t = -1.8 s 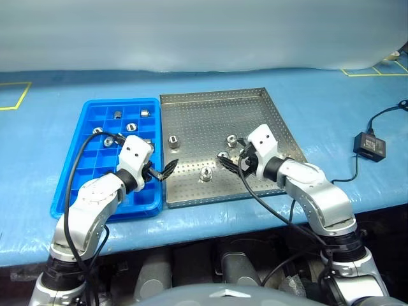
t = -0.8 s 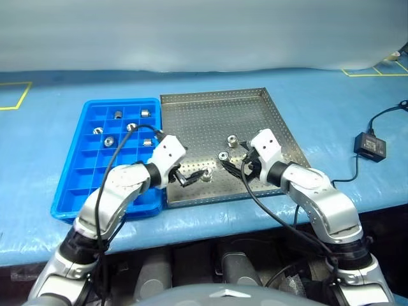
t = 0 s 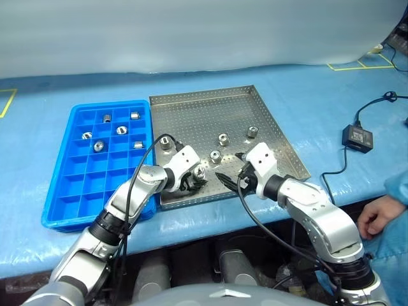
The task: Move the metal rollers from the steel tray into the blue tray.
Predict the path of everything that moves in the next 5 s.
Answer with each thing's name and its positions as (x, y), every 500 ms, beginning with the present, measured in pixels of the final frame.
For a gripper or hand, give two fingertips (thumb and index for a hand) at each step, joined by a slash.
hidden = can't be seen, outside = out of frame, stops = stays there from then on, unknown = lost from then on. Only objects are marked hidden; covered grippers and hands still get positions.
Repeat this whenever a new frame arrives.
metal roller: (199, 172) (197, 169) (165, 155) (116, 141) hidden hidden hidden hidden hidden (76, 168) (76, 168)
metal roller: (166, 143) (167, 143) (170, 142) (182, 141) (185, 141) (182, 141) (173, 142) (164, 143) (161, 142) (161, 141) (167, 137)
metal roller: (224, 140) (225, 140) (229, 140) (241, 143) (244, 144) hidden hidden (223, 139) (220, 139) stops
metal roller: hidden (265, 161) (268, 163) (280, 168) (283, 169) (279, 167) (271, 164) (262, 161) (260, 159) stops
metal roller: (252, 132) (254, 132) (258, 134) (271, 139) (275, 139) (271, 138) (262, 135) (252, 132) (248, 132) stops
left gripper: (208, 181)/(194, 165) (204, 175)/(193, 164) (173, 159)/(161, 151) (126, 143)/(111, 139) (110, 140)/(91, 139) (160, 133)/(139, 127) (183, 138)/(167, 129) (171, 150)/(162, 140) (166, 147)/(160, 138) (166, 145)/(159, 137) (171, 139)/(163, 132)
right gripper: (215, 173)/(235, 154) (211, 175)/(230, 157) (195, 177)/(211, 157) (182, 181)/(194, 158) (184, 181)/(197, 158) (191, 176)/(206, 155) (193, 175)/(210, 155) (191, 175)/(210, 156) (191, 172)/(210, 154) (191, 169)/(210, 151) (190, 168)/(209, 150)
hand on the right: (371, 231)/(366, 238) (358, 233)/(349, 229) (359, 237)/(350, 239) (368, 254)/(359, 258) (371, 259)/(362, 262) (369, 256)/(359, 255) (361, 247)/(352, 247) (352, 237)/(344, 241) (349, 233)/(341, 238) stops

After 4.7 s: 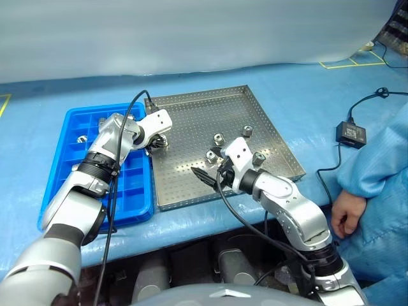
metal roller: (76, 168) (76, 168) hidden (102, 154) (111, 150) (103, 154) (84, 164) (68, 174) (63, 178) (64, 177) (67, 175)
metal roller: (162, 141) (170, 134) (143, 119) (94, 158) (87, 189) hidden (68, 212) (59, 220) (55, 225) (56, 224) (58, 221)
metal roller: (211, 157) (211, 157) (214, 157) hidden (238, 161) (232, 159) (217, 157) (206, 156) (202, 156) (193, 154) (152, 158)
metal roller: (219, 139) (219, 139) (222, 139) (240, 143) (248, 145) (241, 143) (225, 140) (212, 138) (208, 138) (209, 138) (222, 140)
metal roller: (259, 159) (259, 159) (261, 160) (279, 168) (288, 171) (280, 168) hidden hidden hidden hidden hidden
metal roller: (247, 131) (247, 131) (251, 132) (270, 138) (279, 142) (271, 139) (255, 133) (240, 129) (235, 128) (236, 128) (250, 132)
left gripper: (167, 144)/(159, 136) (173, 136)/(166, 129) (150, 124)/(140, 115) (103, 163)/(87, 156) (94, 194)/(78, 190) (162, 168)/(146, 157) (205, 162)/(193, 148) (213, 164)/(203, 150) (211, 162)/(200, 151) (202, 158)/(190, 149) (163, 160)/(147, 153)
right gripper: (191, 168)/(210, 149) (190, 168)/(209, 150) (186, 176)/(201, 154) (173, 173)/(188, 150) (172, 177)/(185, 152) (200, 169)/(217, 149) (216, 168)/(237, 152) (217, 169)/(238, 155) (216, 169)/(237, 155) (208, 170)/(227, 154) (184, 179)/(199, 156)
hand on the right: (348, 231)/(341, 237) (349, 231)/(342, 237) (352, 234)/(344, 239) (367, 256)/(358, 259) (373, 265)/(365, 270) (368, 255)/(358, 255) (354, 238)/(345, 238) (341, 225)/(331, 222) (336, 219)/(325, 218) (337, 221)/(327, 219) (349, 236)/(339, 235)

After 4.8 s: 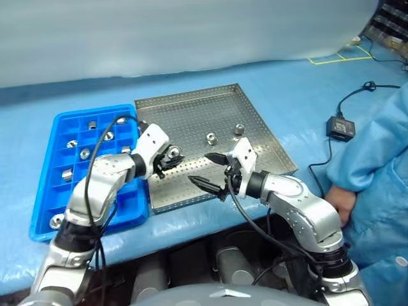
metal roller: (67, 175) hidden hidden (97, 156) (95, 158) (92, 160) (95, 159) (106, 153) (117, 148) (126, 144) (114, 150)
metal roller: (58, 221) hidden hidden (84, 198) (81, 199) (78, 202) (77, 203) hidden hidden hidden (88, 196)
metal roller: (173, 152) (120, 166) hidden (111, 176) (109, 178) (106, 180) (124, 177) (174, 170) (225, 163) (247, 162) (236, 161)
metal roller: (212, 138) (237, 143) (242, 143) (236, 142) (233, 141) (231, 140) (220, 140) (194, 141) (168, 141) (159, 147) hidden
metal roller: hidden (280, 168) (280, 168) hidden hidden hidden hidden hidden (298, 180) (304, 183) hidden
metal roller: (239, 129) (267, 137) (272, 138) (269, 137) (265, 136) (262, 136) (265, 137) (277, 142) (288, 146) (299, 151) (287, 145)
left gripper: (184, 156)/(170, 147) (130, 167)/(114, 162) (128, 157)/(104, 152) (182, 156)/(161, 144) (194, 161)/(176, 146) (194, 165)/(176, 150) (186, 167)/(166, 155) (168, 171)/(144, 162) (149, 175)/(123, 169) (150, 170)/(122, 164) (177, 156)/(152, 145)
right gripper: (187, 177)/(204, 155) (178, 182)/(192, 157) (179, 180)/(193, 155) (205, 143)/(226, 132) (215, 136)/(236, 129) (221, 138)/(238, 132) (213, 139)/(228, 133) (186, 142)/(200, 134) (160, 144)/(171, 134) (146, 140)/(160, 126) (190, 140)/(209, 128)
hand on the right: (341, 225)/(331, 224) (361, 252)/(352, 252) (366, 257)/(356, 258) (363, 253)/(354, 258) (268, 224)/(259, 225) (149, 189)/(140, 184) (146, 195)/(139, 188) (250, 227)/(242, 224) (354, 260)/(345, 260) outside (372, 267)/(362, 270)

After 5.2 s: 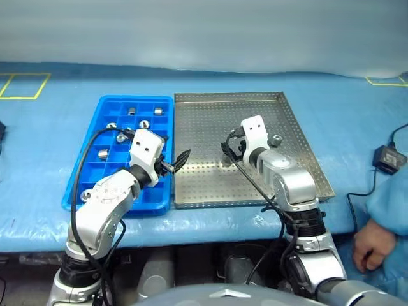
metal roller: (103, 154) (99, 156) (98, 156) (96, 157) (97, 157) (108, 152) (123, 145) (114, 149) (88, 163) (84, 165) (85, 164)
metal roller: (88, 196) (85, 198) (84, 198) hidden hidden hidden (105, 183) hidden (74, 206) stops
metal roller: (227, 159) (224, 159) (224, 160) (221, 160) (194, 158) (156, 168) (145, 182) hidden hidden hidden hidden
metal roller: hidden hidden hidden hidden (134, 157) (138, 156) hidden (149, 153) (125, 161) stops
metal roller: hidden (280, 168) (278, 168) (276, 167) (277, 167) (287, 174) (300, 184) (293, 178) (270, 164) stops
metal roller: (276, 140) (271, 139) (270, 138) (268, 137) (268, 137) (279, 143) (295, 151) (287, 147) (260, 136) (255, 134) (256, 135)
left gripper: (191, 149)/(168, 137) (183, 156)/(159, 144) (181, 155)/(158, 144) (174, 160)/(151, 149) (149, 174)/(124, 164) (125, 181)/(98, 175) (119, 189)/(90, 184) (171, 165)/(147, 155) (217, 159)/(197, 143) (218, 166)/(200, 149) (214, 167)/(196, 150)
right gripper: (221, 143)/(241, 133) (217, 152)/(237, 147) (218, 159)/(233, 152) (211, 159)/(227, 151) (178, 159)/(194, 149) (141, 172)/(155, 160) (130, 187)/(143, 172) (192, 151)/(210, 139) (253, 158)/(274, 152) (261, 163)/(276, 159) (261, 163)/(275, 159)
hand on the right: (372, 267)/(362, 270) (366, 260)/(358, 263) (365, 257)/(357, 262) (363, 254)/(355, 258) (363, 255)/(355, 258) (371, 269)/(362, 271) (380, 289)/(368, 287) (375, 279)/(364, 279) (358, 248)/(349, 251) (354, 241)/(345, 243) (354, 242)/(347, 246)

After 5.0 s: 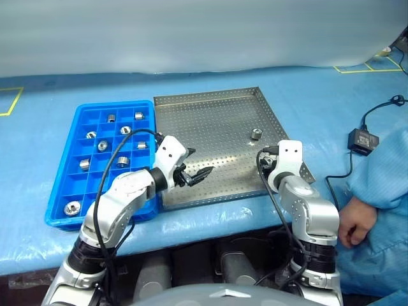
metal roller: (85, 164) (83, 165) hidden hidden hidden (88, 162) (88, 162) (89, 162) (91, 161) (93, 159) (106, 153)
metal roller: hidden hidden (121, 204) (129, 199) (131, 198) hidden hidden hidden hidden (124, 202) (133, 197)
metal roller: (123, 162) (121, 163) (127, 160) (136, 156) (136, 157) (125, 161) (125, 161) (126, 161) (128, 160) hidden (136, 156)
metal roller: (268, 163) (255, 158) (184, 142) (161, 167) (155, 175) hidden hidden hidden hidden (147, 179) (154, 177)
metal roller: (256, 135) (255, 134) (261, 136) (271, 139) (274, 140) hidden hidden hidden (238, 128) (191, 139) (150, 151)
left gripper: (214, 167)/(196, 150) (204, 166)/(186, 150) (147, 160)/(123, 151) (137, 166)/(111, 158) (168, 161)/(144, 150) (212, 165)/(193, 149) (214, 170)/(195, 153) (211, 171)/(192, 154) (194, 166)/(174, 152) (151, 164)/(127, 156) (120, 170)/(93, 166)
right gripper: (261, 163)/(275, 159) (249, 160)/(263, 154) (177, 143)/(191, 134) (146, 168)/(161, 156) (191, 139)/(208, 129) (246, 128)/(267, 122) (249, 131)/(268, 128) (250, 134)/(264, 130) (235, 129)/(250, 125) (179, 141)/(194, 132) (140, 158)/(153, 146)
hand on the right: (354, 242)/(347, 246) (353, 241)/(346, 244) (358, 247)/(351, 252) (366, 259)/(358, 262) (366, 258)/(358, 261) (355, 242)/(349, 245) (354, 238)/(348, 242) outside outside outside outside
hand on the left: outside outside outside outside outside outside (3, 225)/(14, 213) (15, 226)/(38, 217) outside outside outside

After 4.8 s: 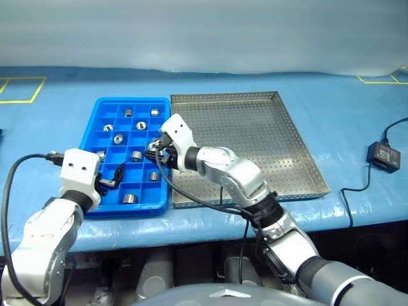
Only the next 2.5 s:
metal roller: (100, 156) (114, 149) (122, 146) (135, 141) (129, 143) (119, 147)
metal roller: hidden (100, 187) (104, 184) (116, 177) hidden hidden
metal roller: (129, 199) (139, 194) (144, 191) (153, 188) (150, 190) (143, 193)
metal roller: (136, 156) hidden hidden hidden hidden (153, 152)
metal roller: (154, 177) hidden (171, 172) hidden hidden (169, 174)
metal roller: (154, 147) (145, 156) (143, 154) (144, 155) hidden hidden
left gripper: (124, 163)/(98, 159) (114, 181)/(86, 178) (116, 187)/(88, 184) (118, 190)/(90, 187) (146, 171)/(120, 165) (180, 147)/(159, 135)
right gripper: (143, 154)/(156, 143) (134, 164)/(147, 152) (134, 161)/(146, 150) (135, 163)/(147, 150) (173, 153)/(186, 140) (220, 138)/(235, 126)

